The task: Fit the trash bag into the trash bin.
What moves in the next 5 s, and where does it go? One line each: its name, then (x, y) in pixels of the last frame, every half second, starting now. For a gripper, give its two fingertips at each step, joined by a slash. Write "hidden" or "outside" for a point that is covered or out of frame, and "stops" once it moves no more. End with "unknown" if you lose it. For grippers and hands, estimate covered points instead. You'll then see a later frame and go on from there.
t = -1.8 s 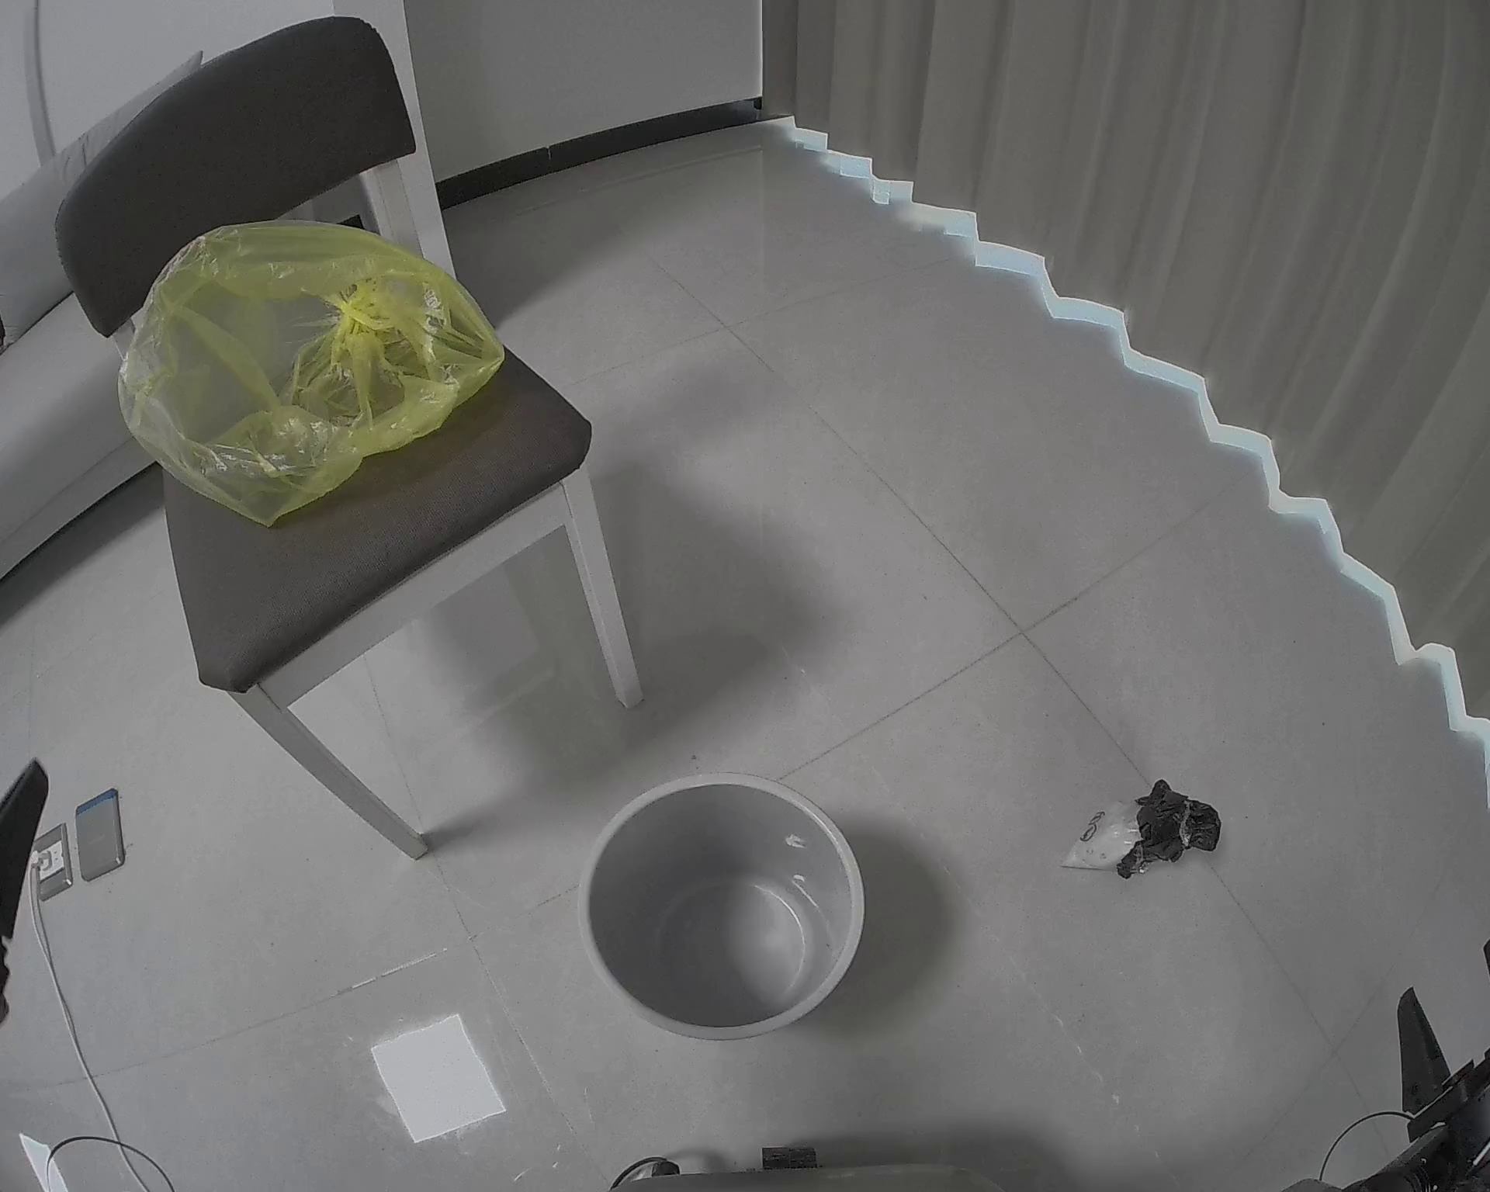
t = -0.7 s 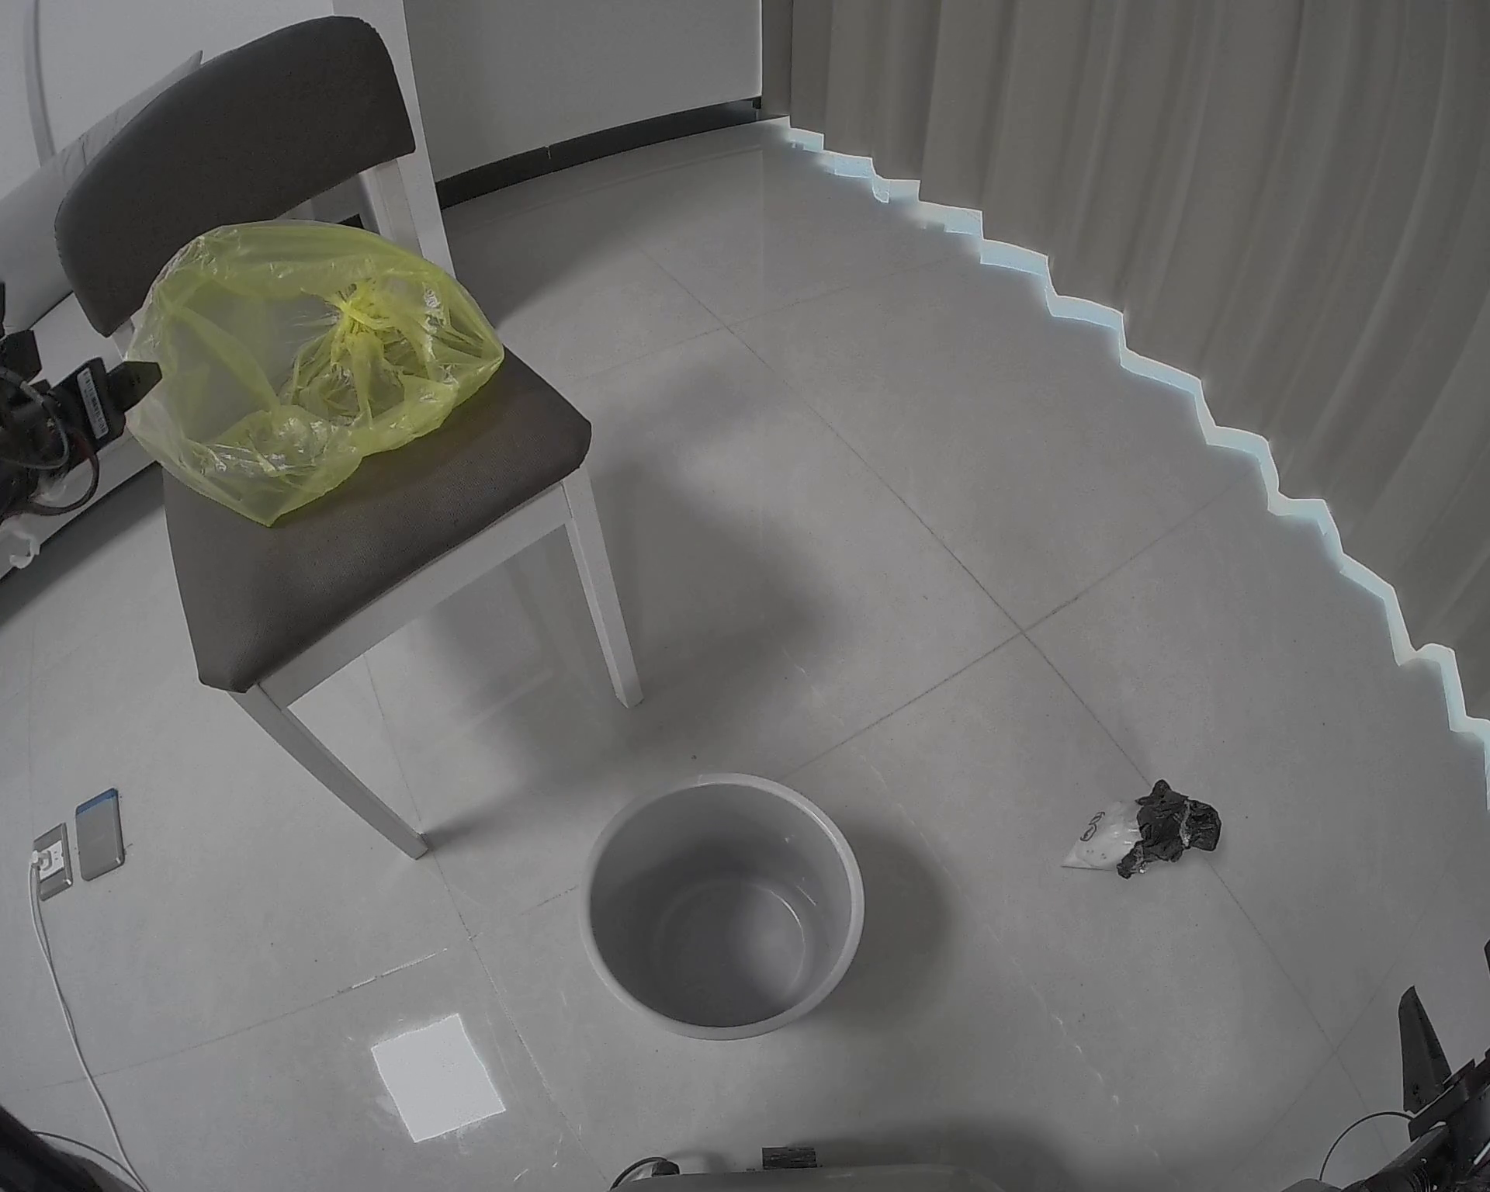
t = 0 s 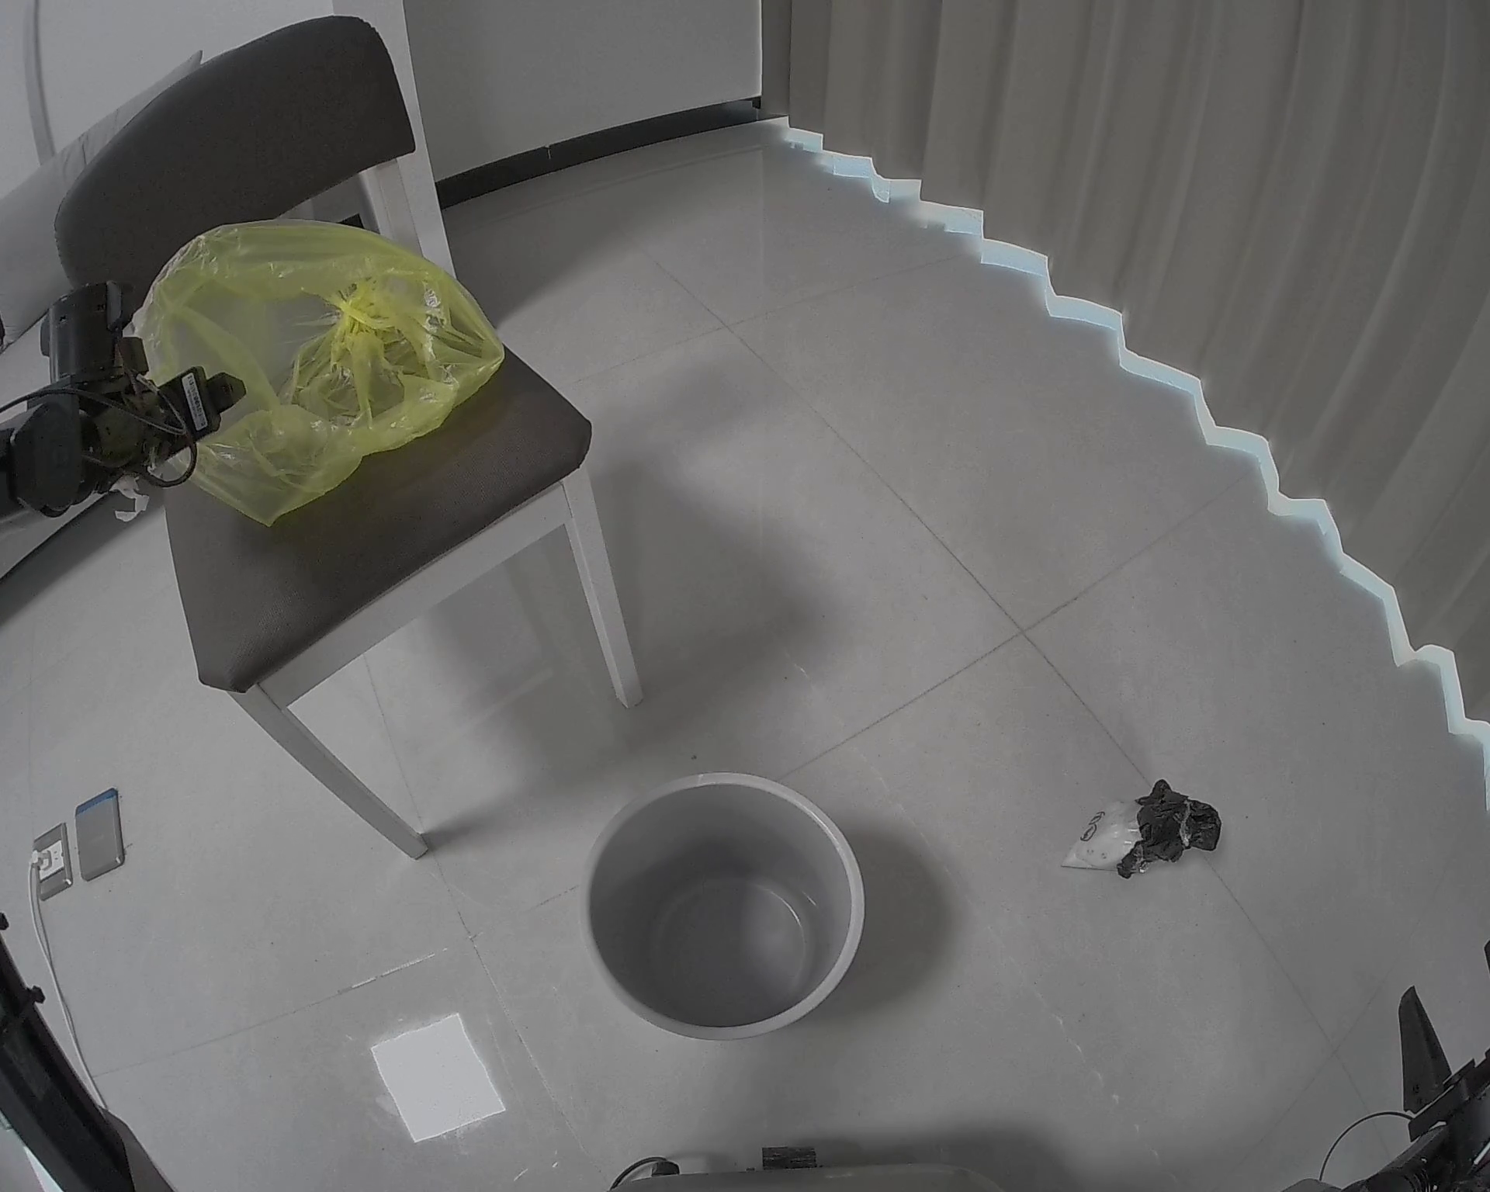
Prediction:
yellow trash bag: (310, 365) (313, 364) (328, 339) (381, 343) (520, 448) (662, 552) (642, 472) (629, 437) (615, 401) (613, 380) (618, 370)
robot's left gripper: (158, 447)/(241, 401) (180, 444)/(229, 416) (203, 401)/(207, 399) (322, 287)/(328, 285) (383, 342)/(390, 345) (414, 280)/(421, 284) (526, 65)/(536, 64) outside outside outside outside
robot's right gripper: (1414, 988)/outside (1414, 988)/outside (1425, 978)/outside outside outside (1339, 461)/(1394, 468) (1150, 505)/(1222, 522) (963, 501)/(1072, 520) (906, 535)/(1026, 546) (856, 561)/(988, 565) (908, 584)/(939, 583)

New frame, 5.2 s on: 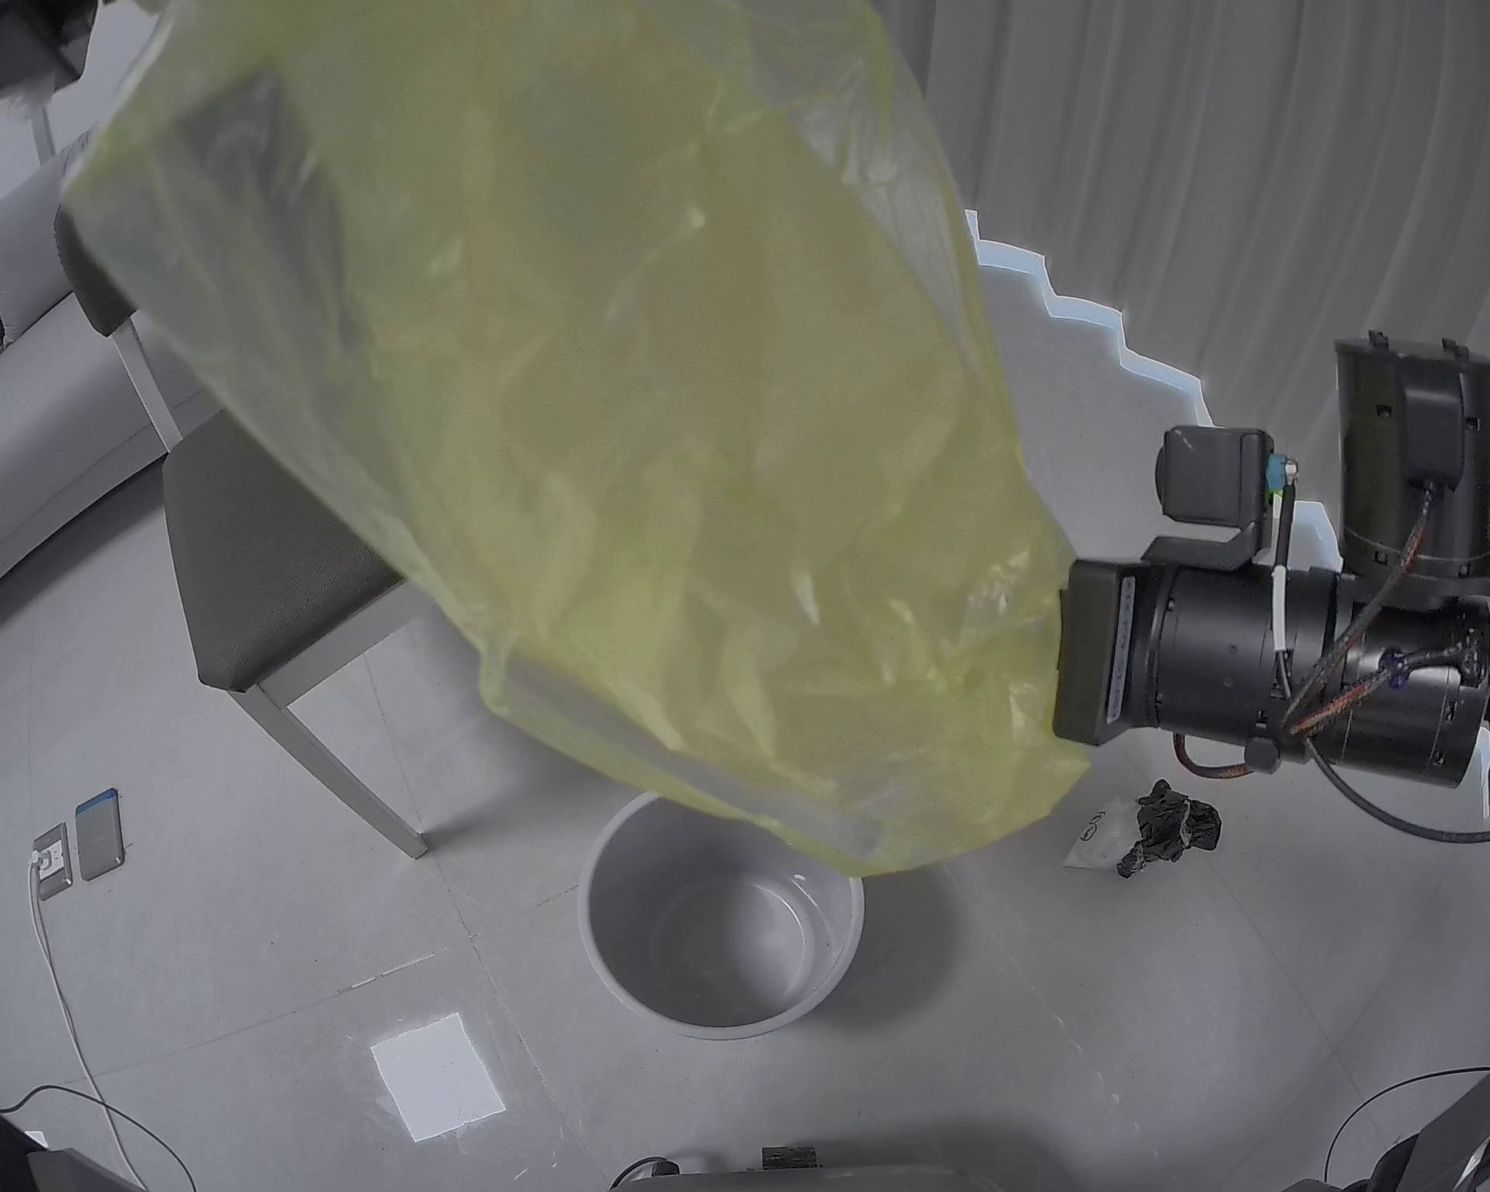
yellow trash bag: (615, 389) (584, 573) (647, 745) (680, 794) (714, 843) (732, 886) (720, 907) (708, 906) (710, 901) (708, 909) (702, 910)
robot's left gripper: outside (343, 270)/(349, 268) (406, 582)/(412, 580) (517, 762)/(523, 760) (599, 820)/(605, 819) (609, 863)/(615, 862) (598, 880)/(603, 879) (575, 892)/(580, 891) (567, 901)/(571, 900) stops
robot's right gripper: (941, 608)/(948, 608) (969, 714)/(975, 713) (930, 778)/(937, 777) (876, 847)/(881, 845) (867, 867)/(872, 866) (882, 891)/(887, 889) (862, 895)/(867, 894) (865, 862)/(870, 861) (870, 849)/(875, 848) (873, 839)/(877, 838) (860, 860)/(901, 848)

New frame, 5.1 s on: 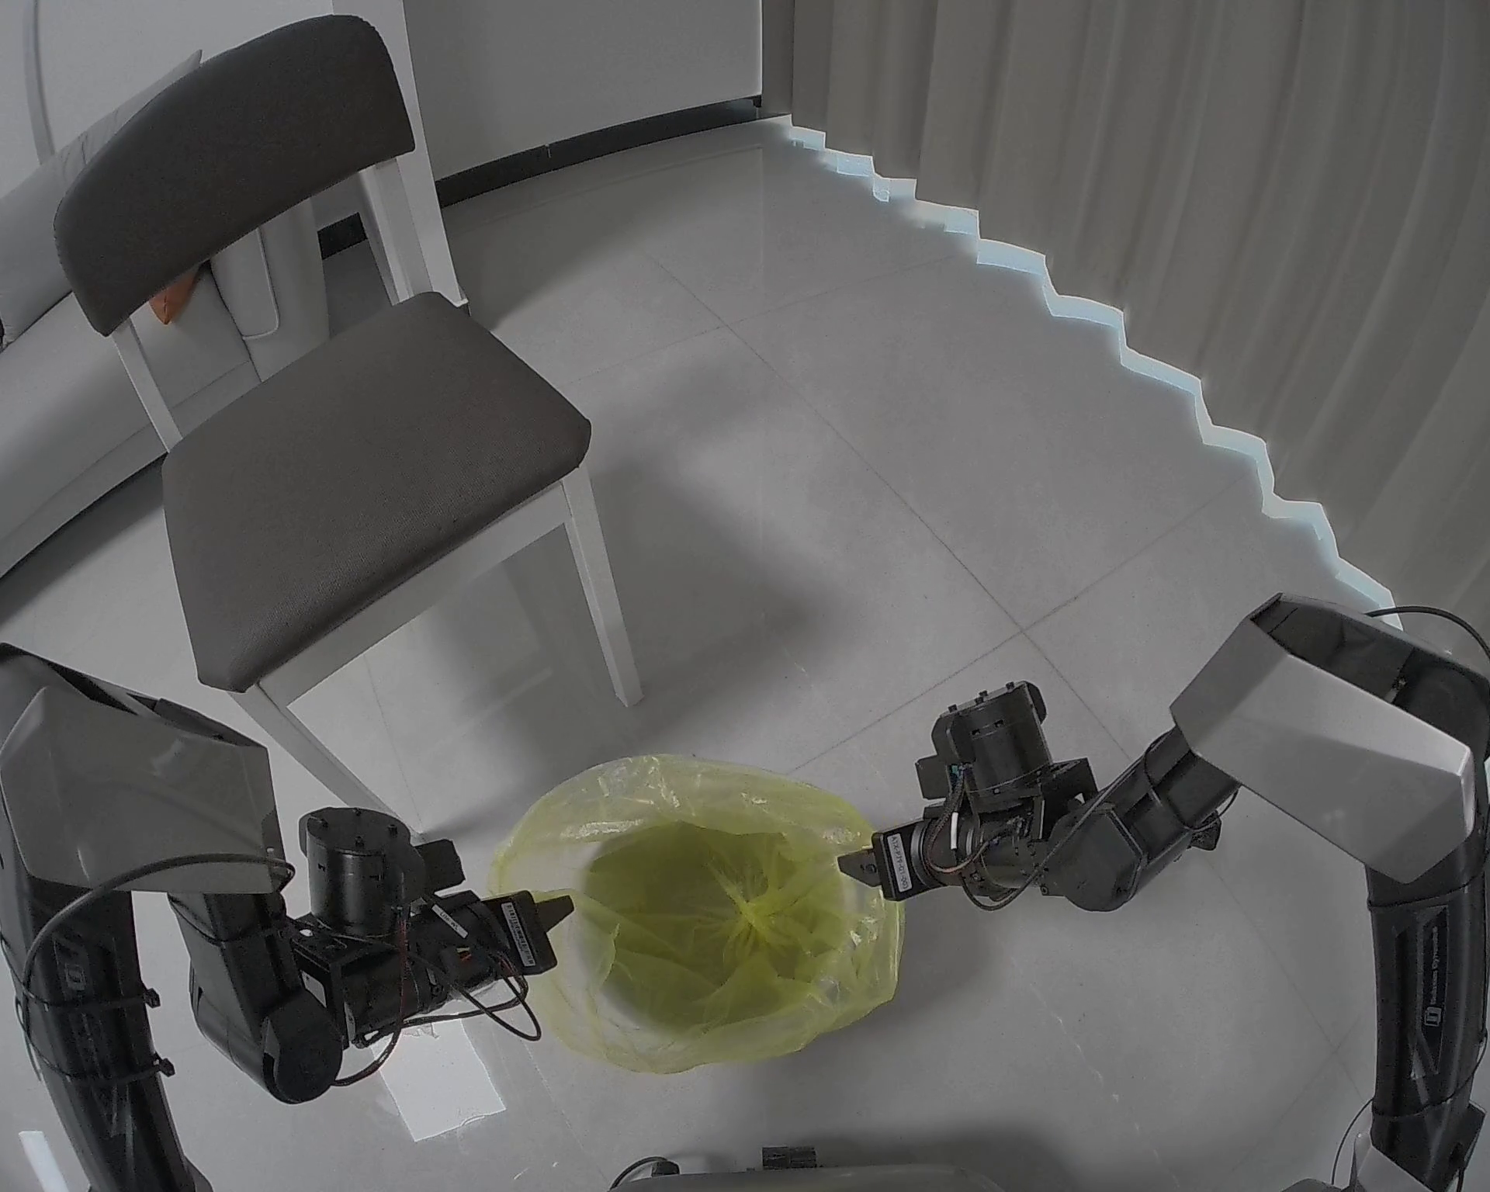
robot's left gripper: (567, 912)/(571, 912) (554, 932)/(559, 932) (506, 958)/(596, 948) (434, 864)/(526, 864) (513, 773)/(603, 785) (554, 806)/(641, 820) (601, 825)/(620, 829) (598, 764)/(602, 764) (588, 743)/(592, 743) (605, 796)/(609, 795) (612, 808)/(617, 807)
robot's right gripper: (846, 861)/(923, 838) (816, 821)/(917, 785) (770, 806)/(871, 756) (735, 815)/(834, 763) (803, 777)/(910, 722) (854, 737)/(964, 687) (855, 733)/(965, 684) (858, 721)/(968, 674) (877, 706)/(985, 663) (893, 716)/(998, 676) (939, 715)/(1038, 683)

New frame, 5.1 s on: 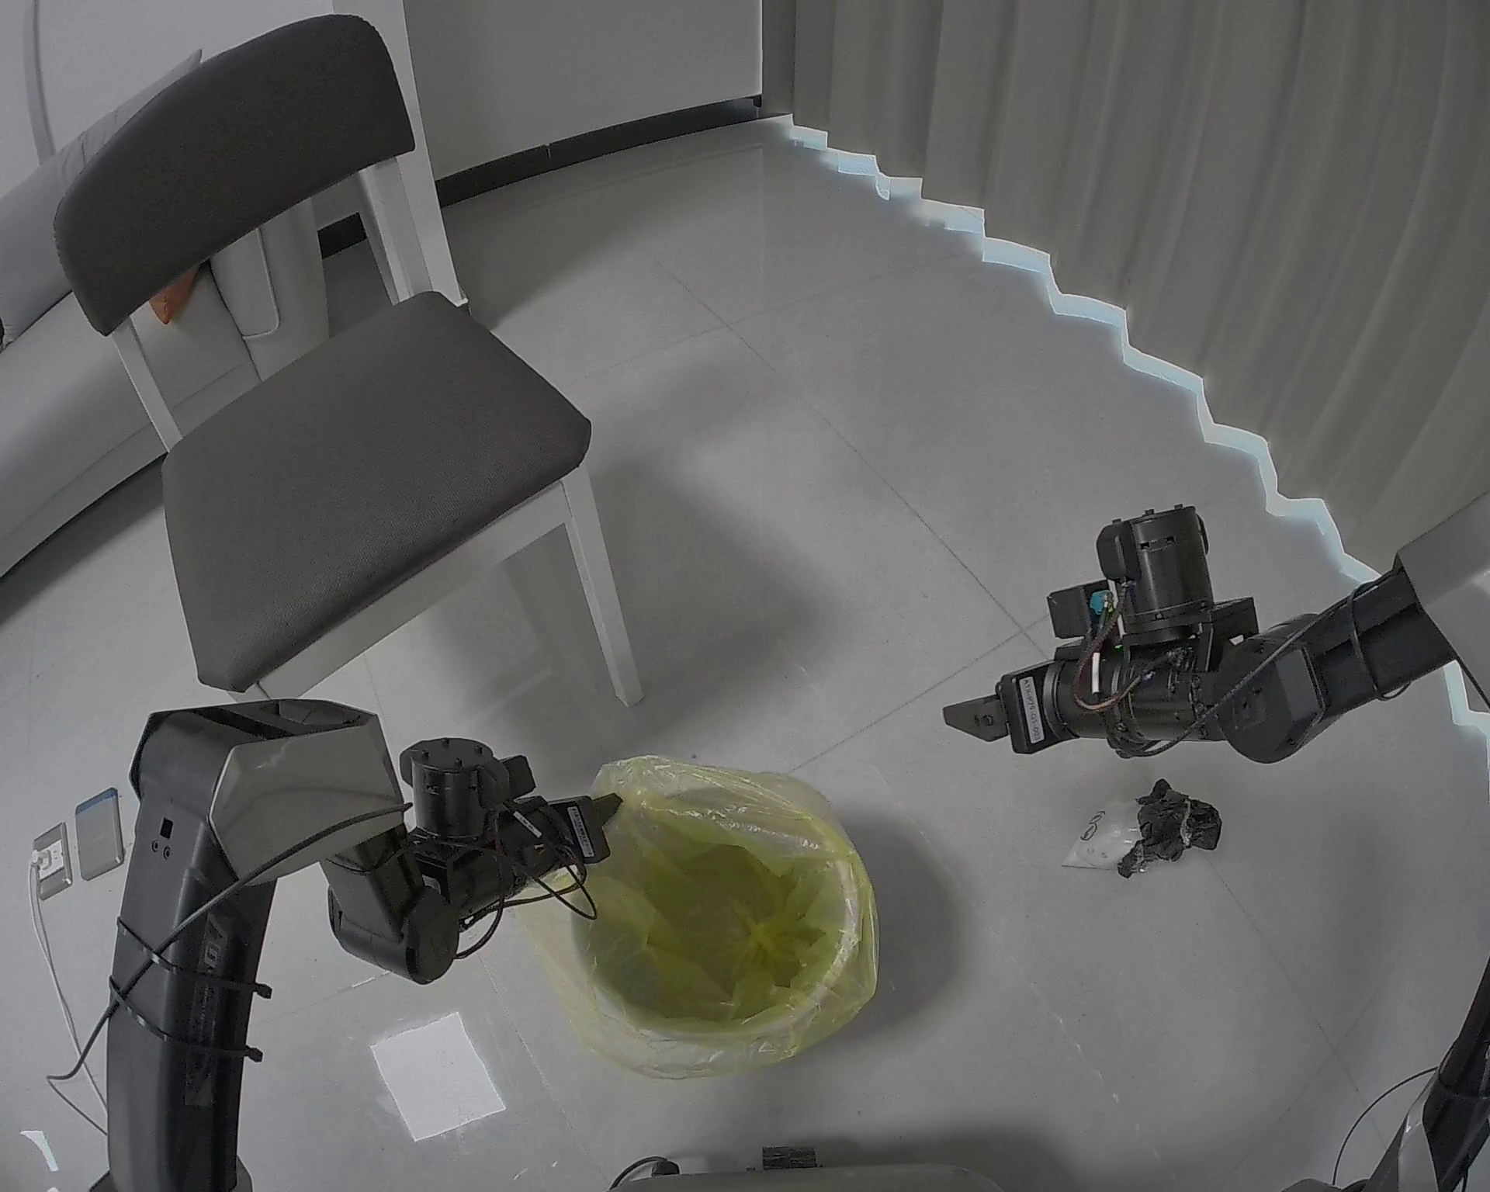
crumpled black and white plastic wrapper: (1148, 831) (1148, 831) (1148, 831) (1148, 831) (1148, 831) (1147, 832) (1141, 833) (1145, 837) (1157, 767) (1008, 765) (819, 785)
robot's left gripper: (607, 808)/(622, 807) (540, 810)/(617, 798) (514, 811)/(590, 799) (499, 825)/(576, 815) (502, 822)/(579, 812) (508, 827)/(586, 818) (516, 828)/(596, 820) (517, 826)/(596, 817) (511, 824)/(590, 814) (493, 819)/(571, 804) (474, 808)/(555, 790)
robot's right gripper: (951, 714)/(1049, 683) (1047, 709)/(1134, 693) (1124, 750)/(1200, 733) (1155, 801)/(1225, 779) (1160, 810)/(1226, 786) (1149, 798)/(1214, 773) (1141, 820)/(1205, 796) (1174, 821)/(1178, 819) (1197, 753)/(1200, 751) (1066, 633)/(1071, 631) (858, 743)/(864, 737)

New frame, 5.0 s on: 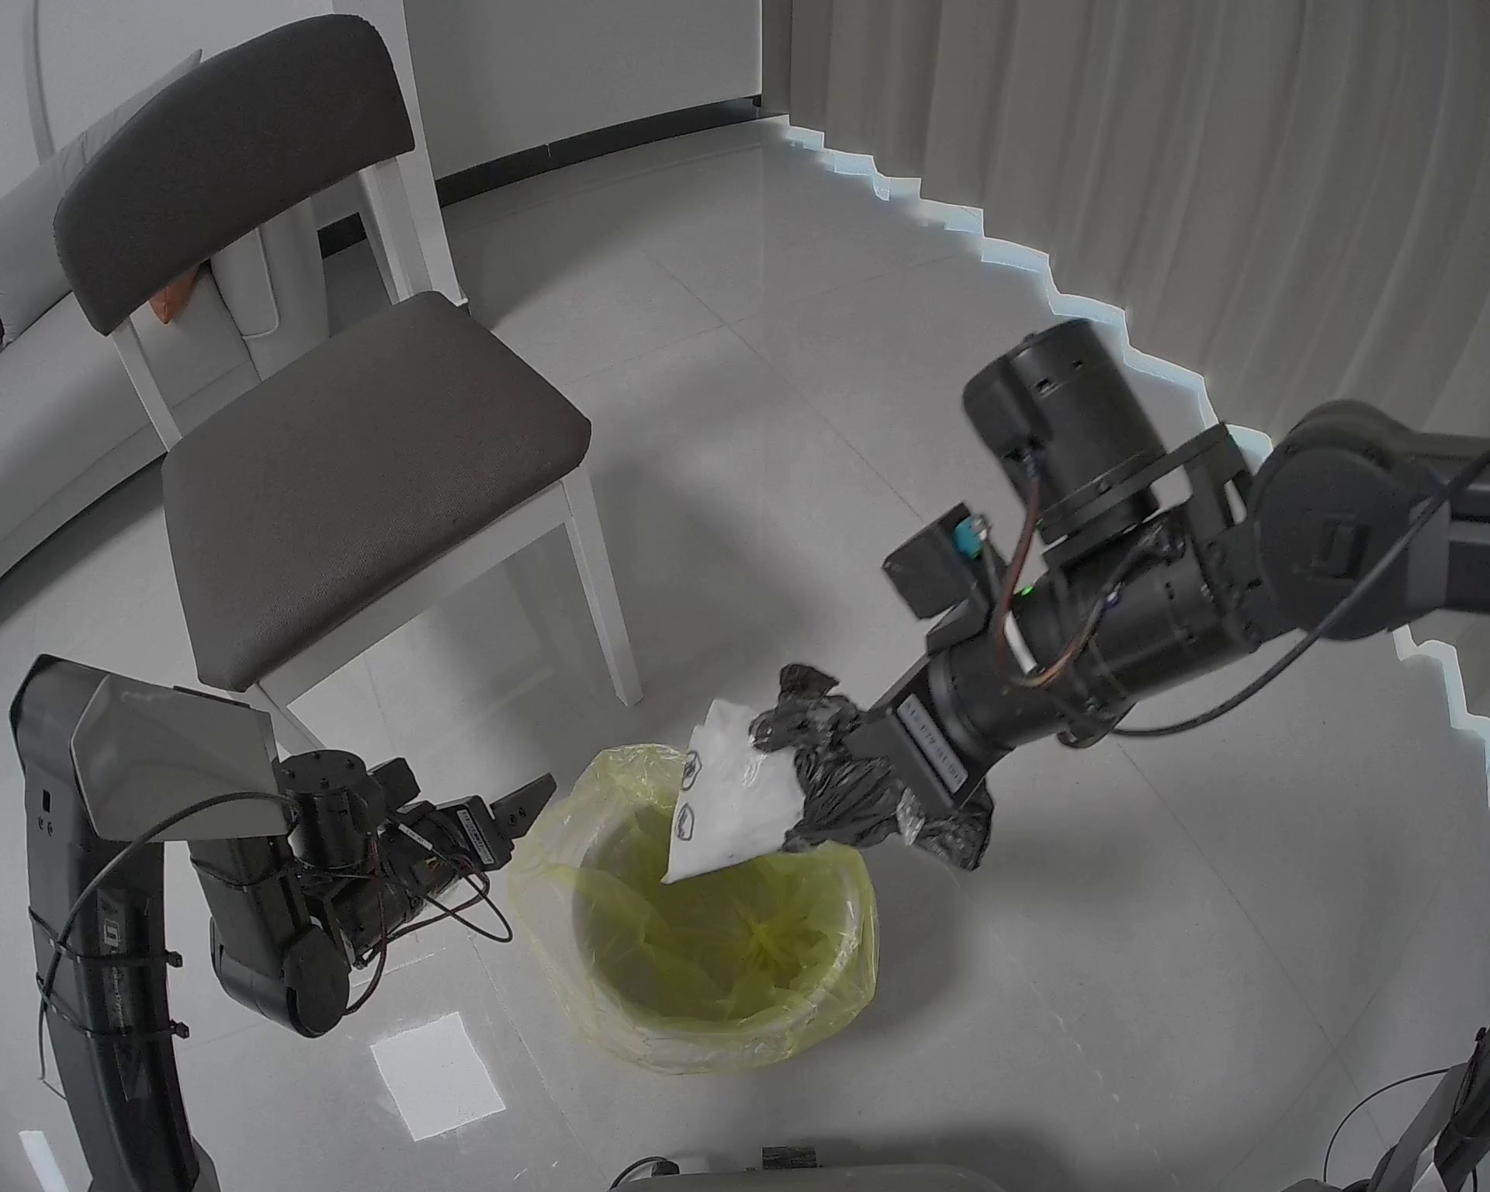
crumpled black and white plastic wrapper: (819, 785) (757, 889) (746, 910) (747, 914) (744, 925) (728, 921) stops
robot's left gripper: (474, 808)/(555, 790) (461, 791)/(541, 772) (457, 791)/(536, 772) (458, 794)/(537, 775) (456, 804)/(535, 784) (473, 817)/(552, 800) (481, 834)/(560, 829) (492, 837)/(574, 848) (425, 791)/(507, 792) (343, 763)/(430, 766) (261, 746)/(347, 757)
robot's right gripper: (858, 743)/(864, 737) (772, 870)/(778, 864) (766, 885)/(771, 880) (754, 885)/(759, 881) (754, 924)/(793, 889) (723, 891)/(816, 816) (803, 781)/(910, 710) (910, 748)/(1016, 677) (1006, 708)/(1109, 643) (1185, 681)/(1278, 626) (1455, 744)/outside

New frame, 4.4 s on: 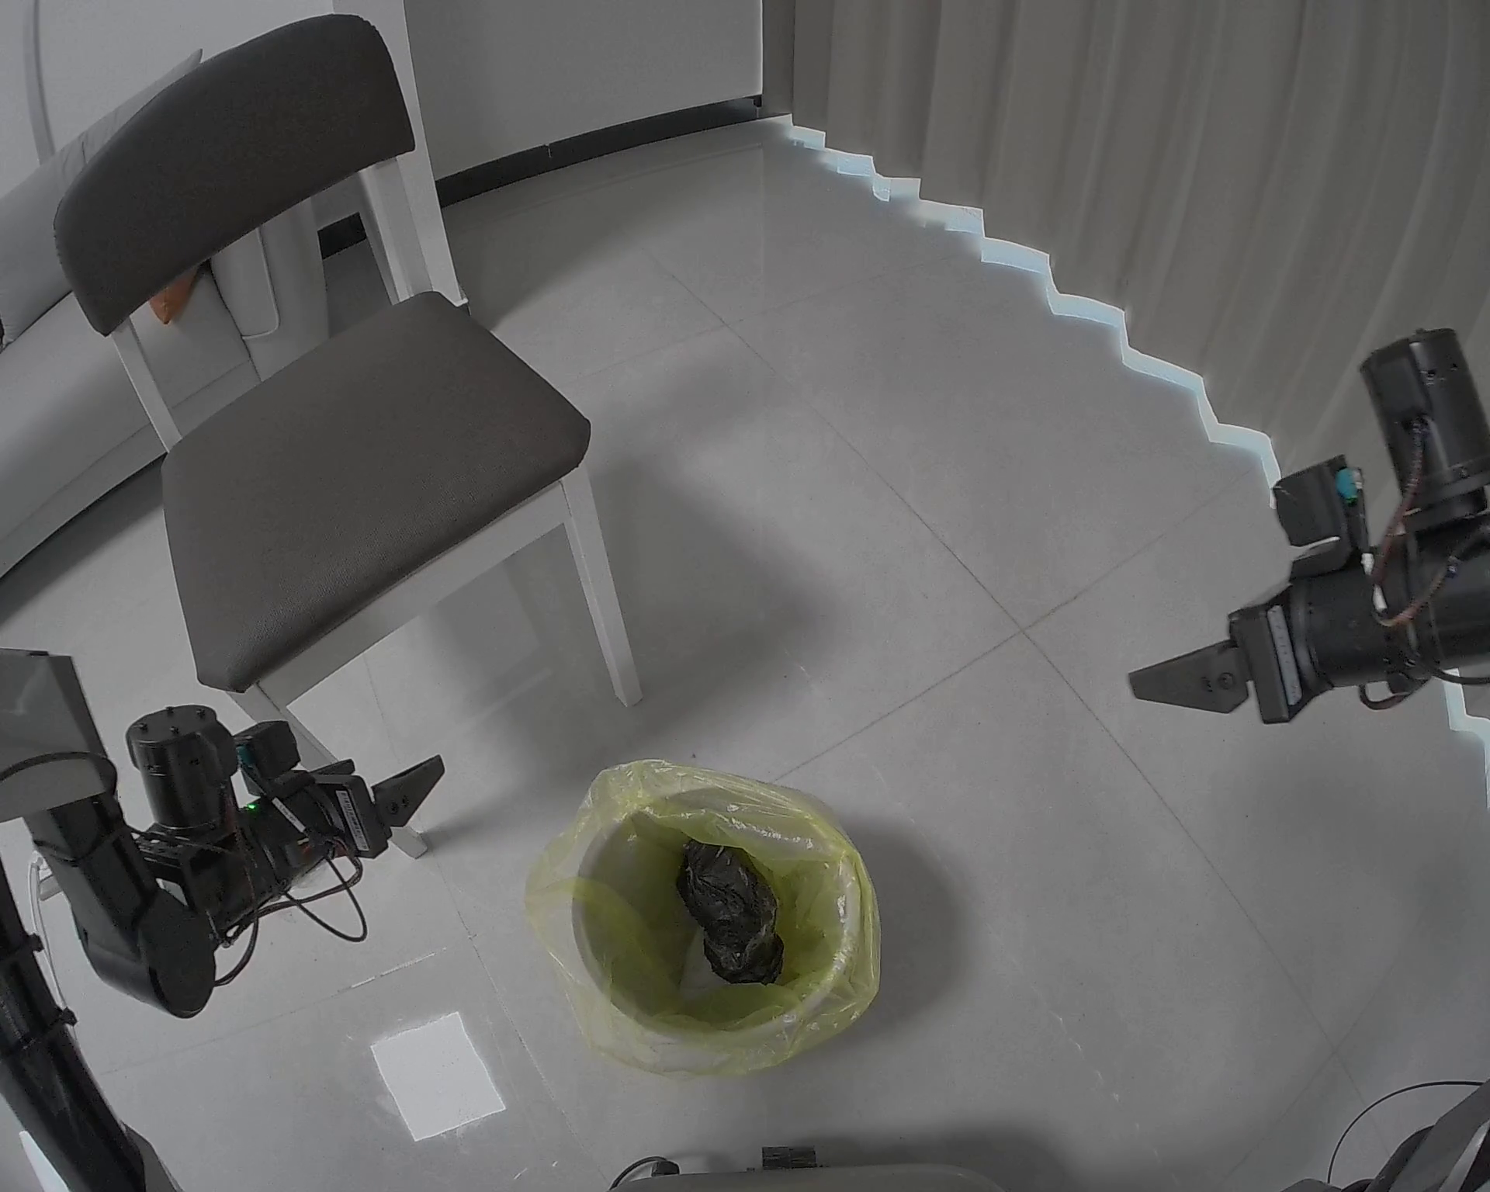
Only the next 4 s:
robot's left gripper: (358, 772)/(443, 774) (283, 745)/(370, 753) (182, 838)/(254, 879) (98, 937)/(163, 1031) (111, 993)/(207, 1078) (88, 1006)/(197, 1066) stops
robot's right gripper: (1138, 682)/(1235, 626) (1410, 714)/(1480, 664) outside outside (1488, 954)/outside (1407, 999)/(1488, 936) stops

